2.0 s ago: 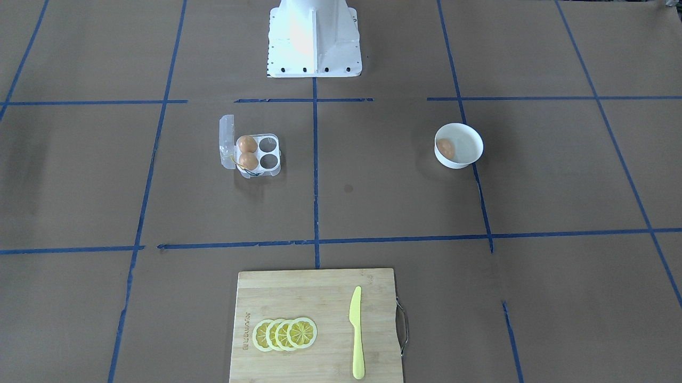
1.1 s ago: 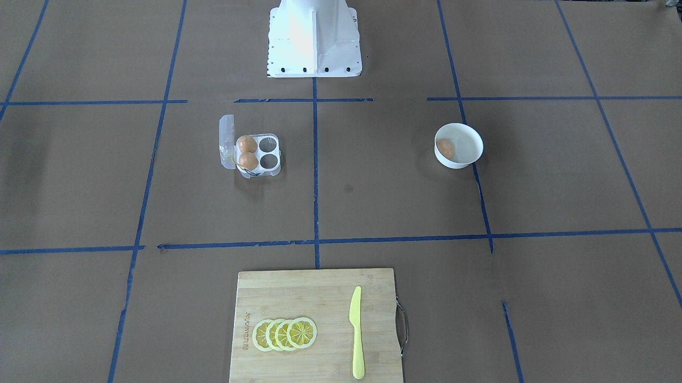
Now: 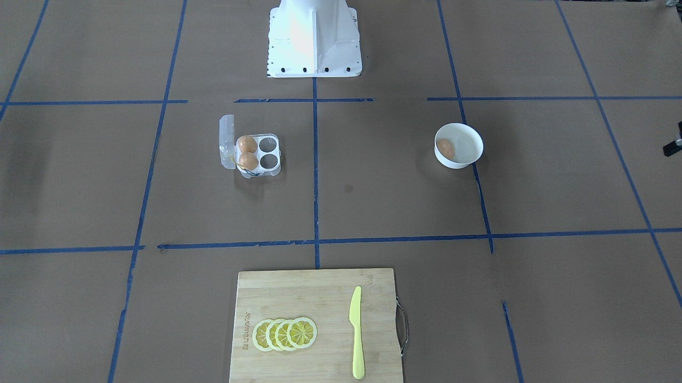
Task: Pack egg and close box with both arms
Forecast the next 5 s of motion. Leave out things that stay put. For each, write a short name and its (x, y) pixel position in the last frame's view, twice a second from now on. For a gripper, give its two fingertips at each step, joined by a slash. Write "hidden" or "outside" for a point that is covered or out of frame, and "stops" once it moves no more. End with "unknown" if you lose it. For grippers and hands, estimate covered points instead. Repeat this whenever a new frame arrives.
robot's left gripper: outside/(665, 153) (577, 155)/(543, 139) (481, 130)/(451, 127) (444, 121)/(417, 125) (443, 124)/(416, 128) (452, 127)/(428, 132) (452, 127)/(430, 132) (453, 129)/(434, 133) (461, 130)/(443, 135) stops

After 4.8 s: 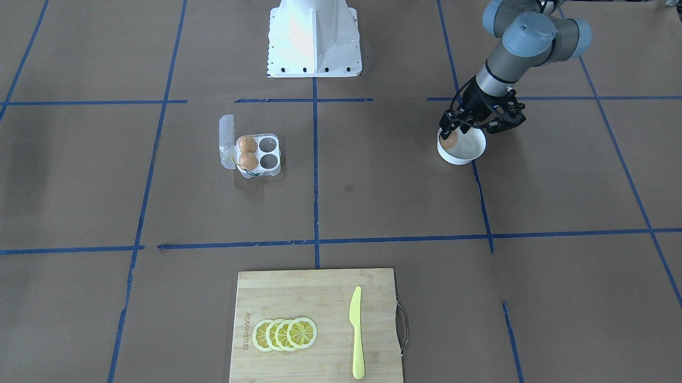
brown egg: (450, 139) (451, 138) (451, 138) (451, 138) (451, 139) (458, 142) (465, 144) (430, 144) (362, 142) (293, 139) (272, 138)
robot's left gripper: (461, 132)/(443, 137) (459, 134)/(441, 139) (457, 137)/(438, 142) (456, 138)/(439, 143) (456, 138)/(440, 143) (456, 137)/(440, 142) (472, 146)/(456, 150) (454, 150)/(436, 154) (369, 145)/(348, 147) (298, 142)/(277, 141) (280, 140)/(259, 138)

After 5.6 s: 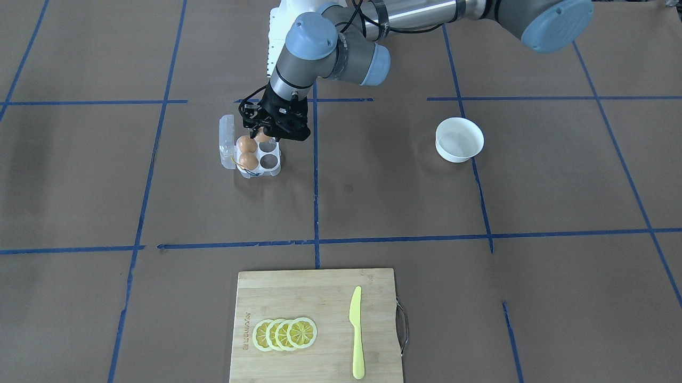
robot's left gripper: (275, 139)/(253, 136) (280, 139)/(249, 135) (294, 150)/(263, 145) (374, 160)/(340, 152) (460, 178)/(425, 168) (488, 186)/(451, 175) (509, 193)/(471, 182) (595, 205)/(549, 191) outside/(671, 212) outside outside
robot's right gripper: outside outside (12, 205)/outside (94, 203)/(58, 209) (167, 176)/(135, 180) (229, 152)/(199, 156) (271, 140)/(237, 141) (201, 172)/(163, 172) (32, 235)/outside outside outside

